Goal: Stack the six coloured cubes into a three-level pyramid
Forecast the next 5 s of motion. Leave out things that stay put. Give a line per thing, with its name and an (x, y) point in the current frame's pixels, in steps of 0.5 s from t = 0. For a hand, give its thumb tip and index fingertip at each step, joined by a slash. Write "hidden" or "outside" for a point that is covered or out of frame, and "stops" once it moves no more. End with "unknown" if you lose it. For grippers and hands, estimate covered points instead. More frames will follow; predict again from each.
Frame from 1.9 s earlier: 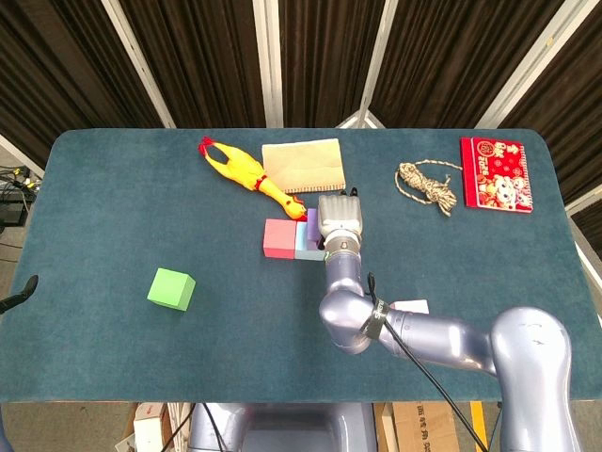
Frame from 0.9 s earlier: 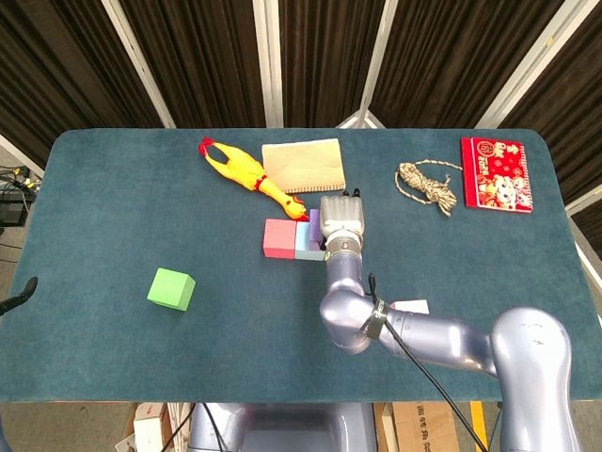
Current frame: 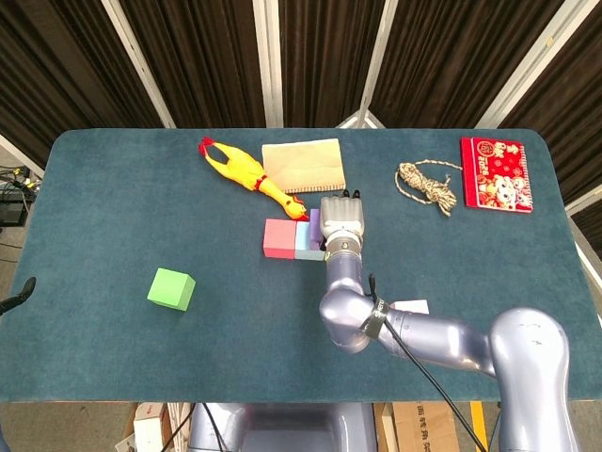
left robot hand: (34, 278)/(0, 225) (34, 278)/(0, 225) (34, 278)/(0, 225) (37, 278)/(3, 227) (43, 281)/(14, 230) (56, 280)/(40, 215) (101, 297)/(112, 230) (150, 309)/(168, 245) (175, 314)/(197, 253) (168, 311)/(194, 255) (163, 308)/(186, 260)
right robot hand: (323, 250)/(325, 201) (323, 250)/(325, 197) (318, 253)/(319, 196) (317, 253)/(318, 192) (349, 252)/(353, 184) (424, 268)/(440, 195) (463, 313)/(481, 245) (474, 336)/(494, 271) (479, 346)/(503, 282) (480, 346)/(506, 282) (481, 345)/(508, 282)

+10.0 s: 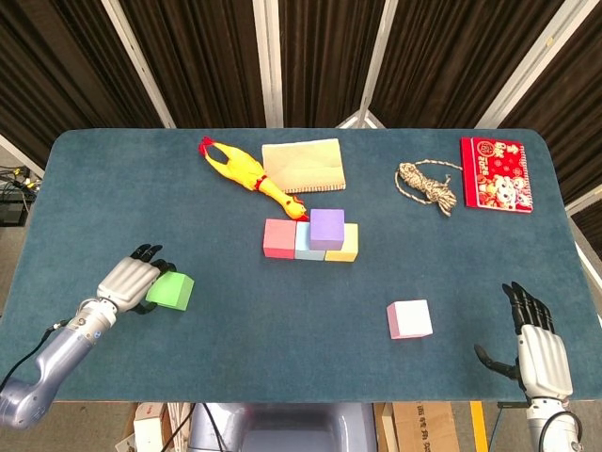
green cube: (170, 289) (168, 277) (186, 237) (227, 213) (250, 212) (257, 213) (266, 216) (273, 218) (280, 221) (285, 224) (288, 225)
left robot hand: (155, 304)/(175, 269) (153, 291)/(171, 256) (171, 252)/(186, 213) (214, 227)/(228, 187) (239, 225)/(253, 186) (247, 226)/(260, 187) (256, 229)/(269, 191) (264, 230)/(277, 192) (270, 233)/(284, 196) (276, 237)/(289, 199) (279, 238)/(292, 200)
right robot hand: (475, 346)/(503, 284) (479, 344)/(507, 284) (486, 341)/(517, 281) (494, 337)/(527, 280) (495, 335)/(529, 279) (496, 333)/(531, 278) (498, 333)/(533, 277) (501, 332)/(537, 277) (504, 331)/(542, 276) (507, 331)/(545, 277) (508, 331)/(546, 277)

